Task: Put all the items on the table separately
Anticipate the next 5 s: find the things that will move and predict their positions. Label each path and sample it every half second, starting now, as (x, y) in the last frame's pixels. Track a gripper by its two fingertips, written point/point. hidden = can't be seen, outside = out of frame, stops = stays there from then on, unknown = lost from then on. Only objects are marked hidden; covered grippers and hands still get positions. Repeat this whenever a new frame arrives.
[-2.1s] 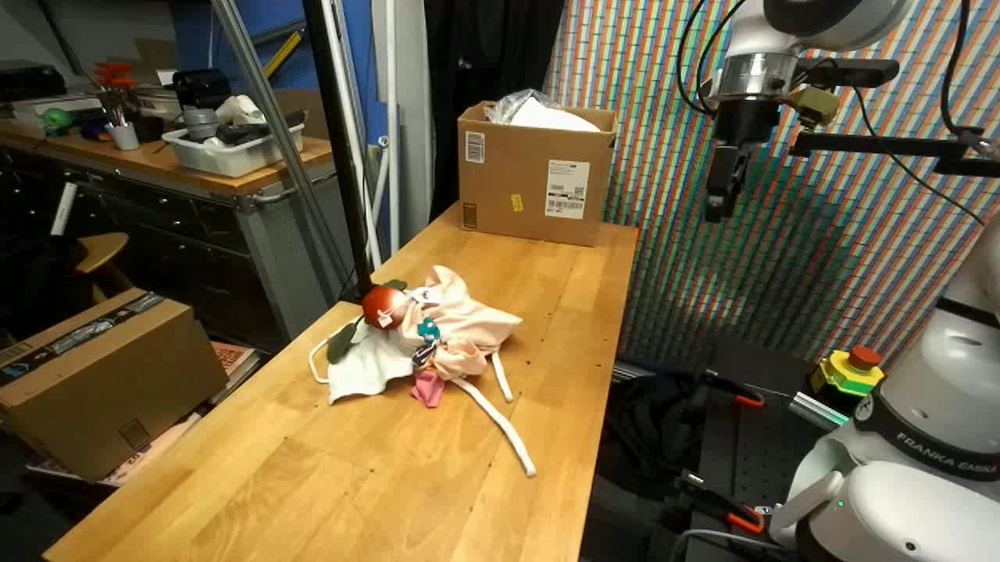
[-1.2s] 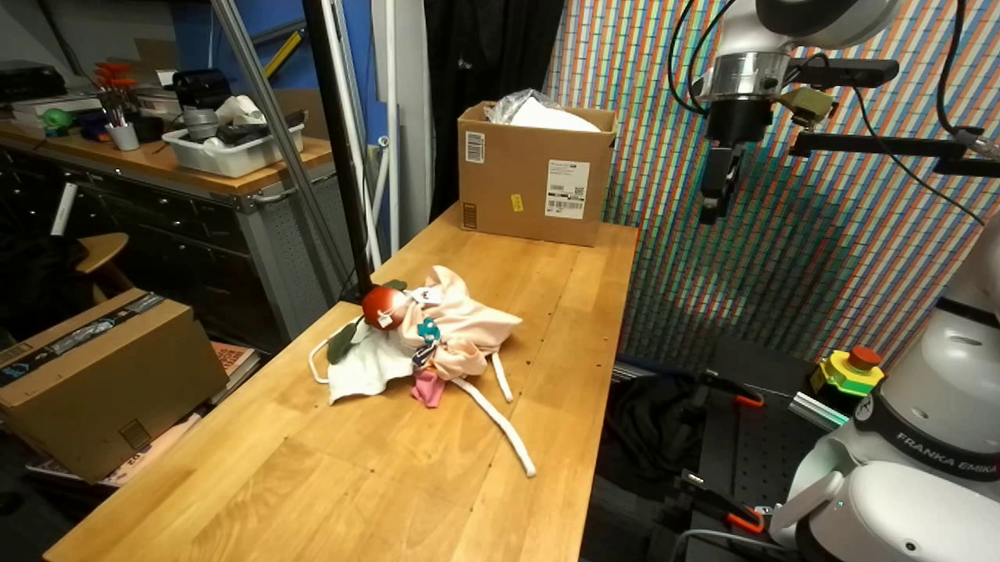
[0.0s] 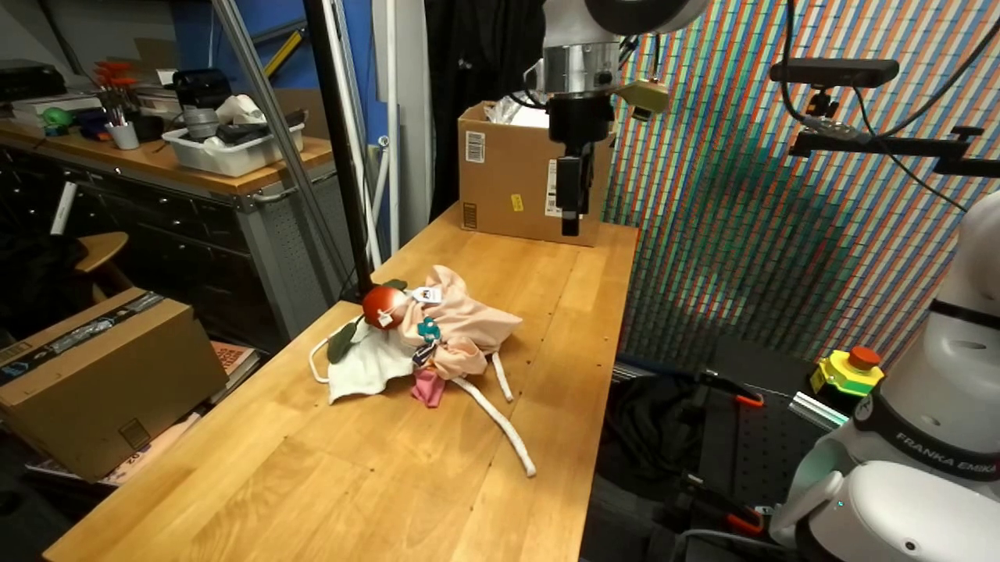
peach printed cloth: (458, 323) (458, 323) (458, 323) (458, 323) (458, 323) (458, 328) (459, 333) (461, 333) (466, 325) (481, 290) (499, 258)
red plush radish: (377, 312) (377, 312) (377, 312) (377, 312) (377, 312) (377, 312) (377, 314) (374, 320) (359, 342) stops
thick white rope: (478, 386) (478, 386) (478, 386) (478, 386) (478, 386) (478, 386) (478, 386) (478, 385) (480, 378) (480, 368) (480, 359)
gripper: (581, 212)/(572, 233) (509, 219)/(496, 242) (469, 241)/(452, 264) (457, 261)/(441, 286) (458, 290)/(443, 316) (459, 307)/(446, 335) (461, 312)/(451, 340) (459, 323)/(455, 336) (463, 317)/(462, 321) (479, 276)/(476, 280) (498, 240)/(494, 243)

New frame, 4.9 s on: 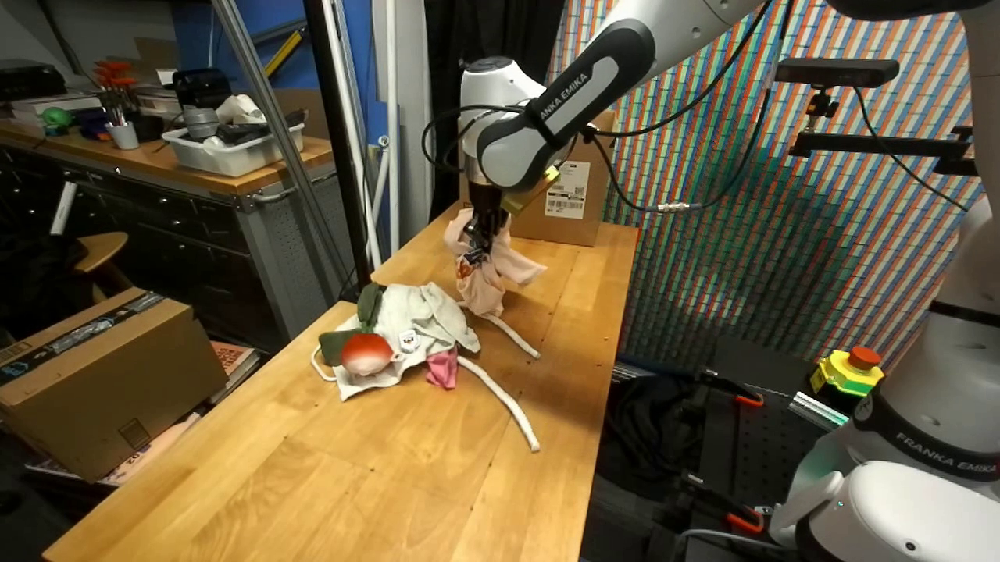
peach printed cloth: (492, 264) (519, 243) (545, 234) (560, 235) (562, 240) (572, 256) stops
gripper: (491, 247)/(487, 250) (520, 226)/(516, 229) (549, 216)/(545, 218) (573, 218)/(568, 220) (577, 214)/(564, 218) (578, 208)/(546, 219) (536, 218)/(502, 234) (493, 222)/(461, 245) (452, 235)/(424, 264) (424, 255)/(399, 288) (400, 271)/(377, 305)

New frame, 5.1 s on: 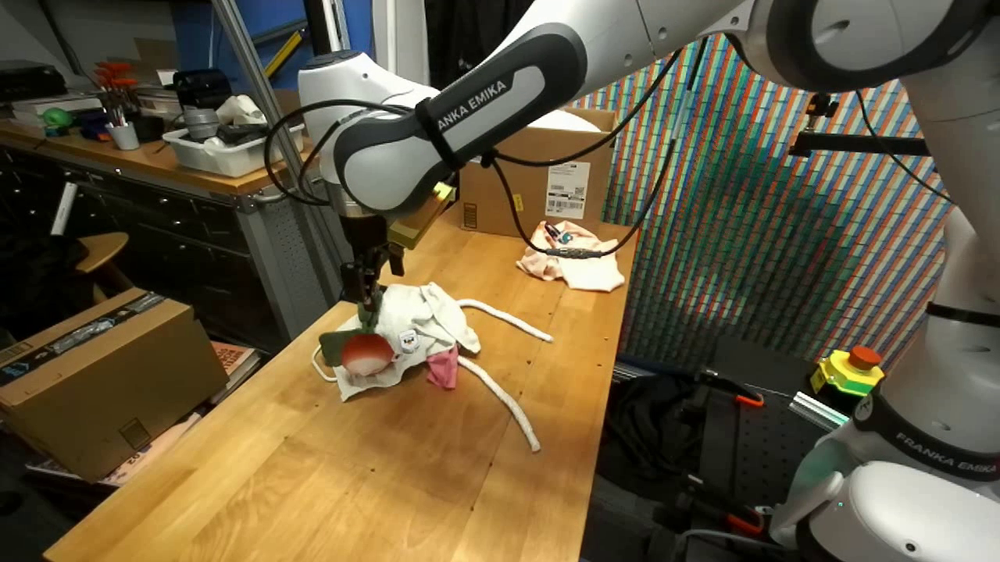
red plush radish: (359, 342) (359, 342) (359, 342) (360, 344) (361, 345) (362, 346) (360, 345) (347, 346) (327, 354) (311, 370) (290, 392)
gripper: (397, 274)/(374, 308) (384, 306)/(362, 342) (382, 332)/(360, 369) (379, 339)/(356, 376) (379, 340)/(358, 374) (379, 350)/(371, 363) (376, 351)/(372, 357) (362, 350)/(358, 356) (341, 358)/(337, 365) (322, 377)/(317, 384) (298, 399)/(293, 406)

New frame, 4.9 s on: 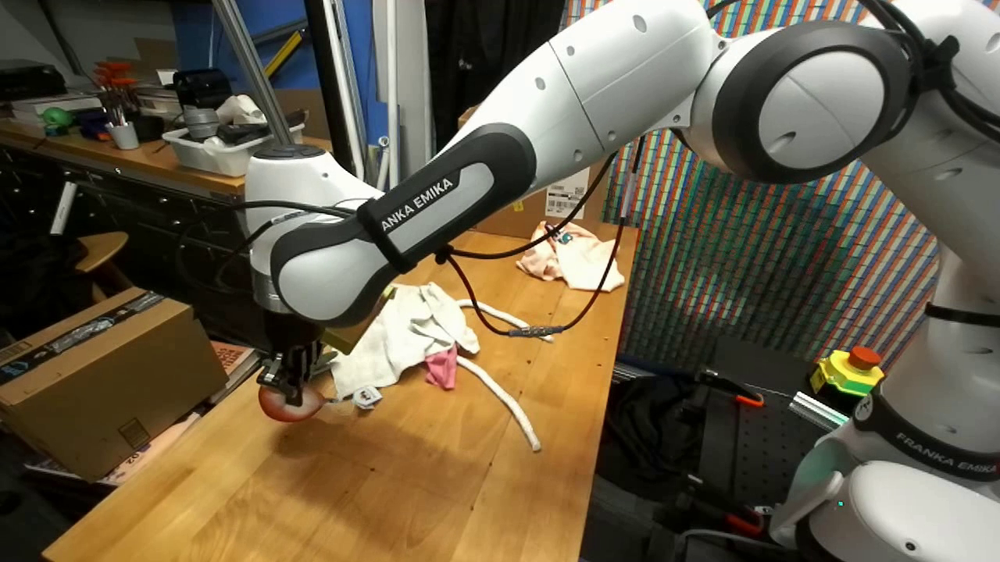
red plush radish: (294, 389) (270, 415) (259, 431) (250, 436) (229, 438) (205, 445) (192, 464) (191, 489) stops
gripper: (302, 394)/(297, 402) (276, 424)/(269, 431) (268, 438)/(260, 446) (264, 446)/(258, 455) (238, 437)/(231, 447) (216, 449)/(208, 458) (200, 469)/(192, 479) (202, 476)/(179, 503) (244, 434)/(202, 492) (292, 366)/(262, 416) (350, 326)/(322, 366)

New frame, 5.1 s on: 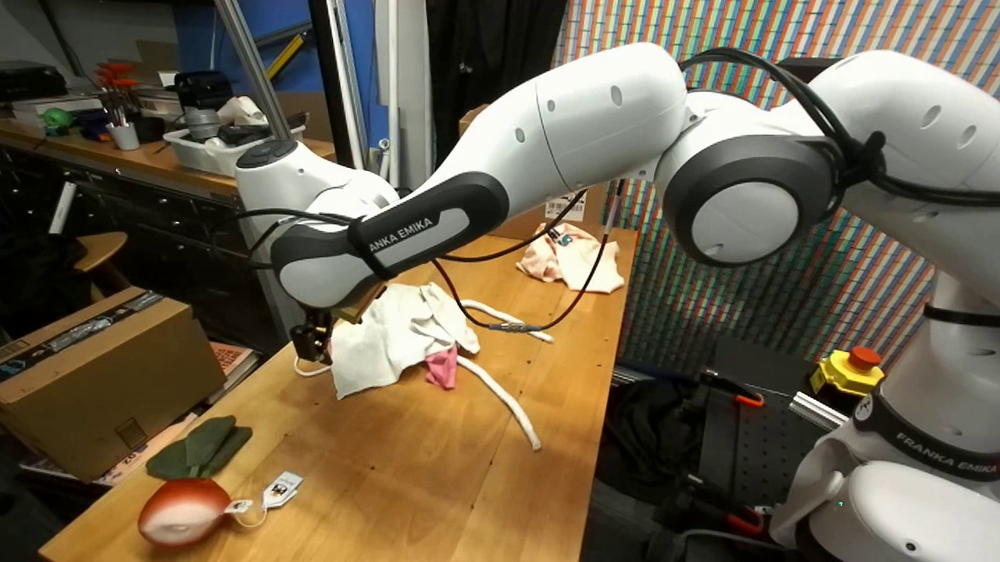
white towel: (402, 334) (402, 334) (402, 334) (402, 334) (403, 335) (404, 336) (409, 325) (421, 300) (430, 268) (435, 249) (439, 239)
pink cloth: (411, 343) (411, 343) (411, 343) (411, 343) (411, 343) (411, 343) (411, 338) (411, 323) stops
thin white cord: (356, 342) (356, 342) (356, 342) (357, 342) (359, 341) (361, 340) (366, 334) (379, 318) stops
gripper: (357, 322)/(330, 360) (397, 291)/(372, 323) (424, 289)/(399, 319) (432, 293)/(407, 321) (433, 302)/(419, 318) (429, 311)/(427, 313) (430, 300)/(428, 302) (442, 267)/(440, 269) (444, 234)/(441, 236) (446, 206)/(444, 207) (449, 192)/(447, 193)

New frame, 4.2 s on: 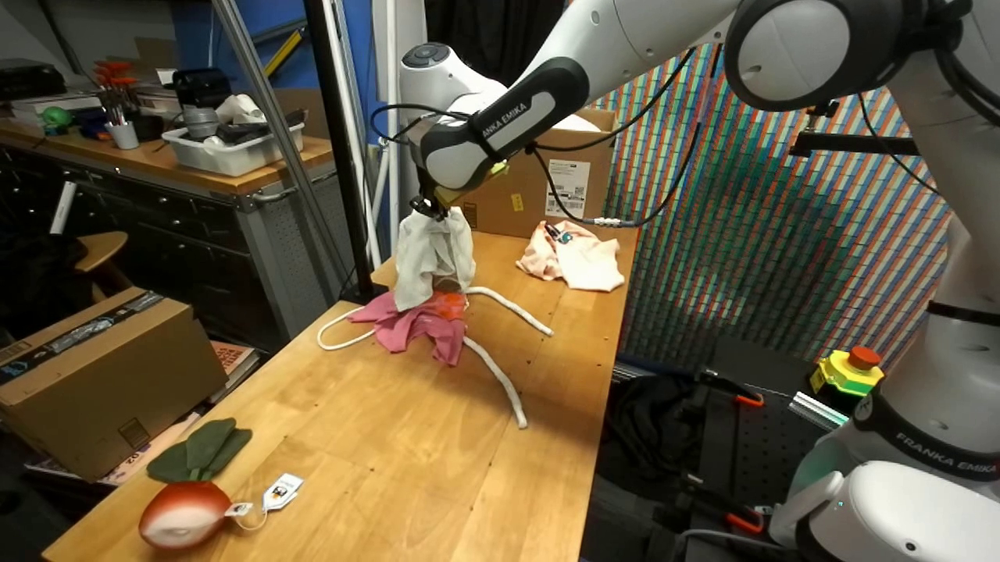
white towel: (433, 254) (437, 245) (440, 235) (444, 229) (447, 251) stops
gripper: (443, 219)/(441, 221) (449, 200)/(446, 201) (448, 188)/(446, 189) (453, 190)/(445, 192) (466, 187)/(438, 195) (458, 212)/(425, 227) (453, 240)/(424, 262) (447, 263)/(419, 289) (437, 286)/(410, 311) (443, 302)/(415, 326) (448, 314)/(422, 339)

